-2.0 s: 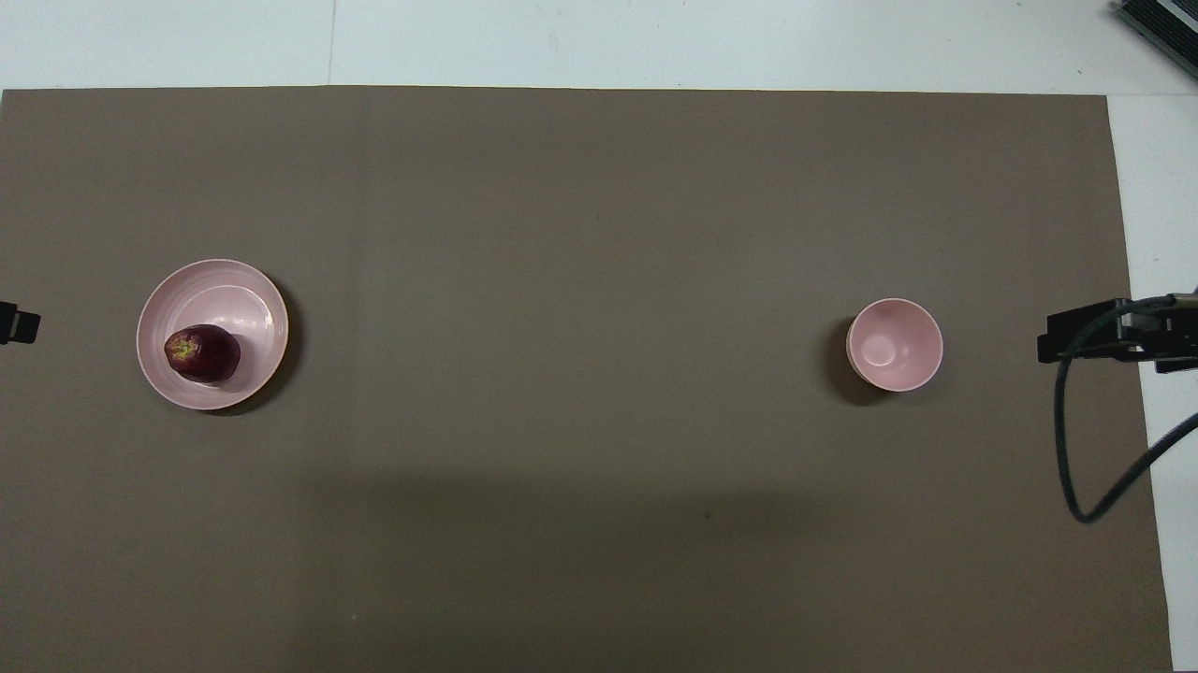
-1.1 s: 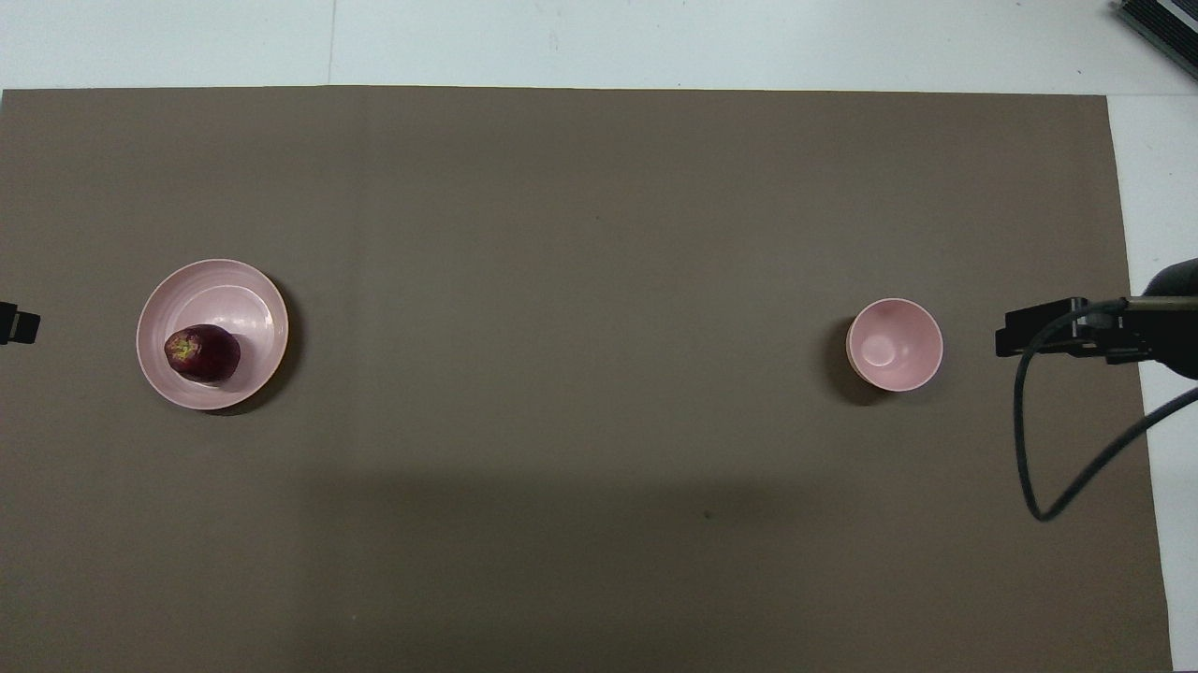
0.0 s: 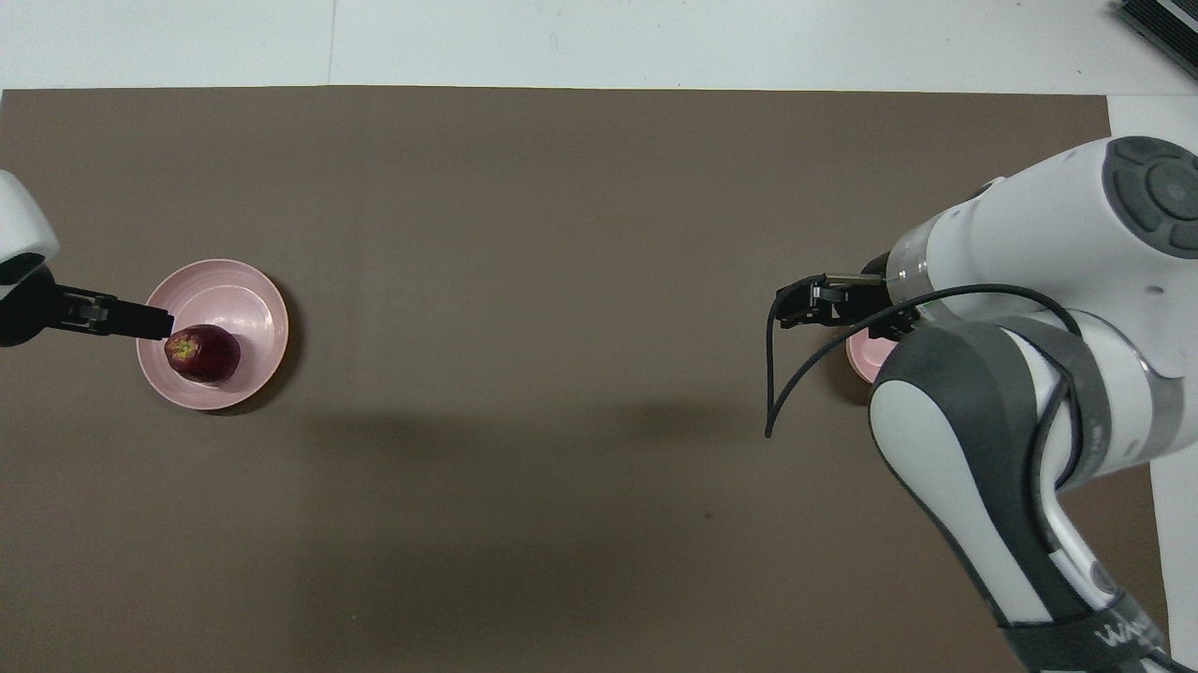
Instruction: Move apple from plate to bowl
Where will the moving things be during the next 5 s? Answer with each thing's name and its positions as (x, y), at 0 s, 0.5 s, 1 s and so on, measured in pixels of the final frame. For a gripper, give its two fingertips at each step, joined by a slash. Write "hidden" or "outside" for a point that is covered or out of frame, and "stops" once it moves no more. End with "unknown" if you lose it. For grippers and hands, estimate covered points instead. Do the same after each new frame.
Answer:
dark red apple: (202, 353) (202, 353) (202, 353) (202, 353) (204, 353) (213, 322) (304, 298) (475, 297) (548, 289) (572, 286) (581, 284)
robot's left gripper: (153, 324)/(61, 309) (206, 336)/(127, 325) (201, 326)/(127, 322) (222, 332)/(153, 332) (219, 335)/(175, 334) (225, 302)/(178, 303) (361, 270)/(315, 282) (493, 270)/(446, 285) (567, 262)/(518, 274) (591, 259)/(542, 271) (596, 258)/(546, 269)
robot's right gripper: (870, 326)/(789, 317) (818, 353)/(745, 336) (773, 364)/(705, 341) (766, 374)/(700, 349) (760, 389)/(694, 364) (716, 385)/(660, 343) (668, 347)/(644, 272) (637, 327)/(629, 246) (598, 316)/(593, 232) (587, 321)/(581, 237) (573, 319)/(567, 252)

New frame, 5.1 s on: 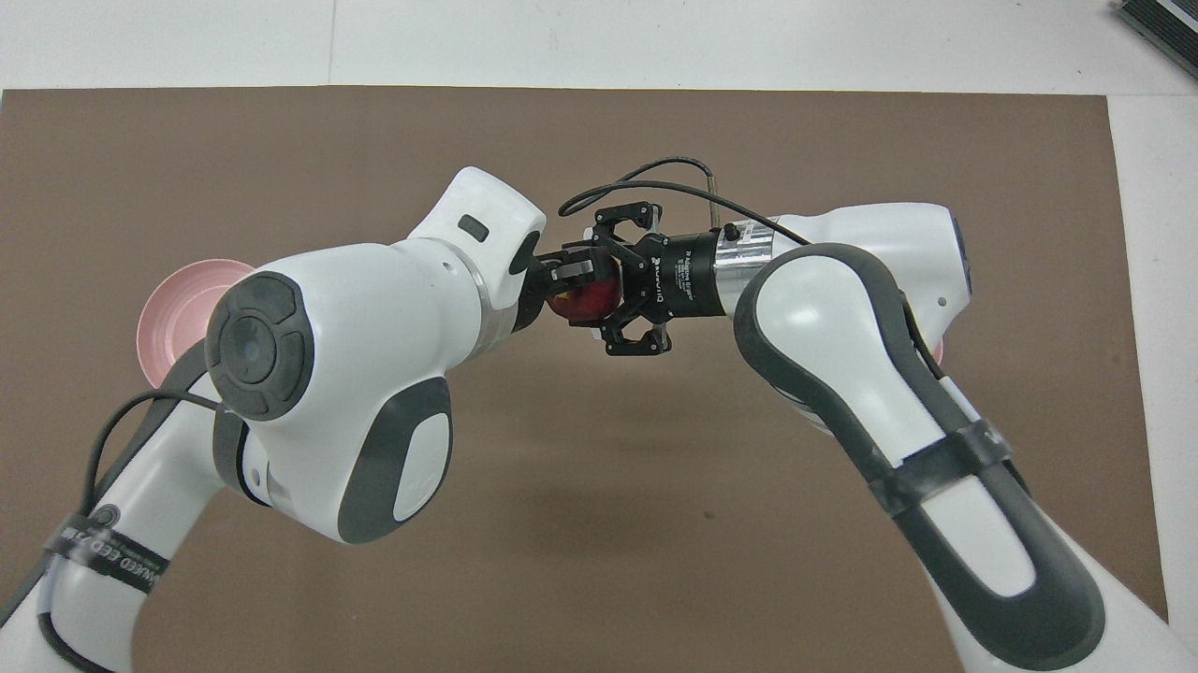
dark red apple: (582, 284) (591, 279) (601, 293) (655, 293) (762, 298) (882, 311) (906, 334) (905, 345) (899, 349) stops
robot's left gripper: (596, 258)/(546, 269) (610, 260)/(533, 282) (605, 306)/(528, 324) (534, 330)/(456, 339) (410, 292)/(328, 284) (346, 268)/(260, 255) (181, 282)/(72, 272) (126, 325)/(10, 319) (121, 333)/(8, 324) stops
robot's right gripper: (574, 319)/(567, 252) (581, 312)/(573, 247) (601, 318)/(582, 261) (668, 301)/(634, 259) (786, 284)/(735, 267) (920, 303)/(866, 298) (924, 332)/(872, 327) (929, 337)/(878, 331) (922, 342)/(872, 337) (929, 342)/(868, 335) (957, 328)/(886, 321)

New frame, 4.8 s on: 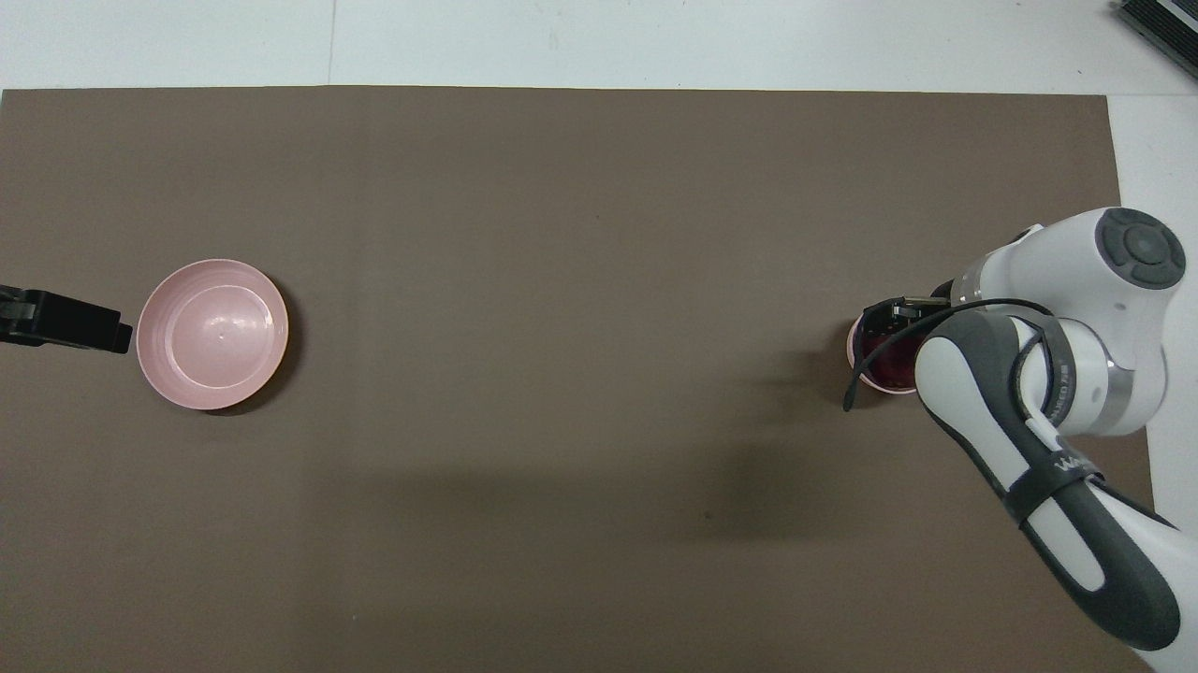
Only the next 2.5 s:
robot's right gripper: (936, 336)/(870, 330) (1027, 320)/(944, 315) (1177, 351)/(1067, 345) (1177, 362)/(1067, 354) (1176, 354)/(1066, 347) (1179, 350)/(1069, 343)

